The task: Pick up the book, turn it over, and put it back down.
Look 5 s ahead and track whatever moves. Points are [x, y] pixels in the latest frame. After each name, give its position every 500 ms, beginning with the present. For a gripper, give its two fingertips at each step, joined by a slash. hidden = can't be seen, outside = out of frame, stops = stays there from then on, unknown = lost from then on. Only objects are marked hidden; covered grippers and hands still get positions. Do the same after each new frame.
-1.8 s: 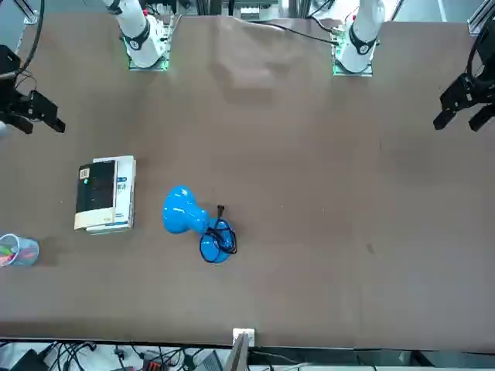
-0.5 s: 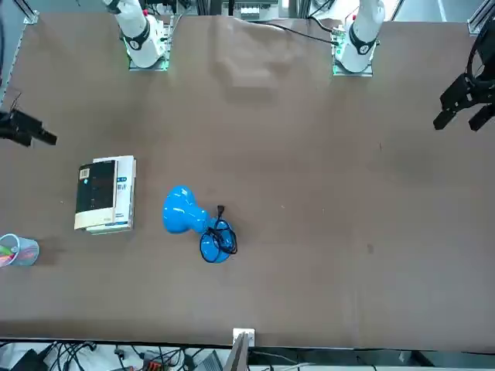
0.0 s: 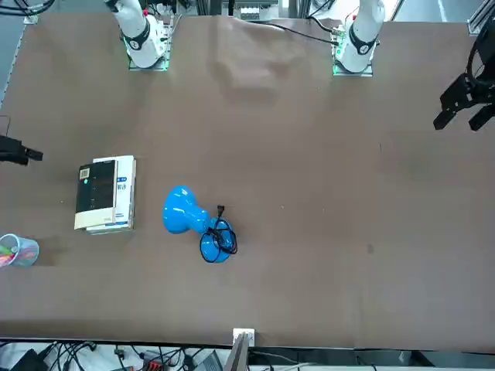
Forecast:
left gripper: [42, 157]/[26, 162] [44, 168]/[34, 170] [52, 175]/[46, 176] [65, 180]/[61, 182] [73, 185]/[70, 188] [79, 189]/[77, 192] [79, 189]/[77, 193] stops

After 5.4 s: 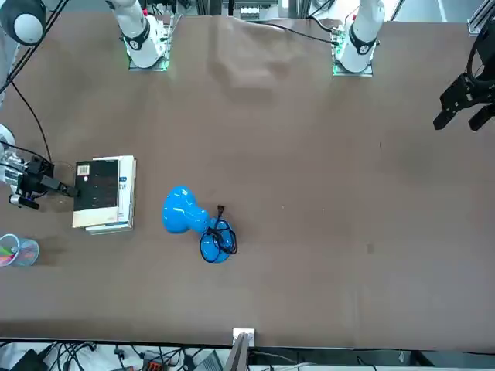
black and cream book: [96, 193] [80, 194] [57, 184] [33, 174] [40, 174] [69, 185] [81, 190] [103, 195] [102, 192] stops
left gripper: [80, 192]/[78, 196] [62, 192]/[60, 195] [41, 183]/[39, 186] [21, 174]/[18, 177] [38, 173]/[37, 176] [71, 181]/[73, 184] [87, 187]/[89, 190] [110, 189]/[113, 192] [110, 186]/[113, 189] [112, 186]/[115, 189] [115, 186]/[118, 189]

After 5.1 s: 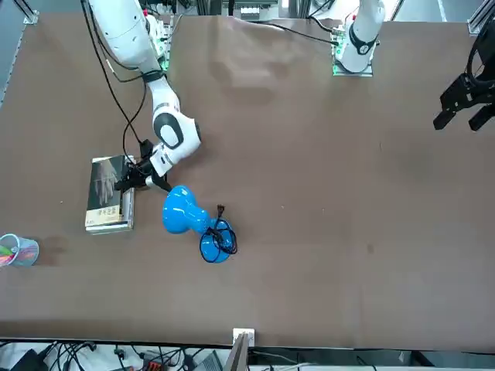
left gripper: [115, 186]/[118, 189] [115, 186]/[118, 189] [113, 185]/[123, 191] [111, 183]/[127, 192] [109, 184]/[128, 193] [108, 184]/[127, 193] [106, 183]/[126, 192] [105, 185]/[126, 192] [107, 186]/[128, 193] [108, 184]/[130, 191] [105, 182]/[130, 187]

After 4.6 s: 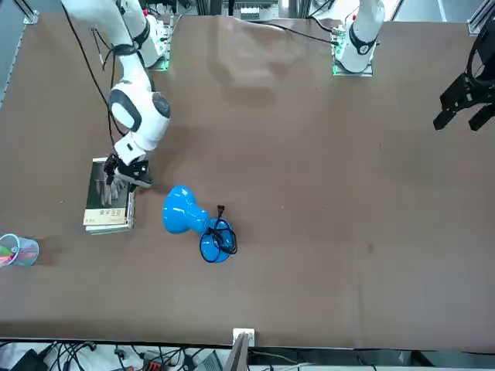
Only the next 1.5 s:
left gripper: [108, 184]/[131, 191] [104, 182]/[130, 185] [99, 165]/[97, 168] [93, 148]/[63, 151]

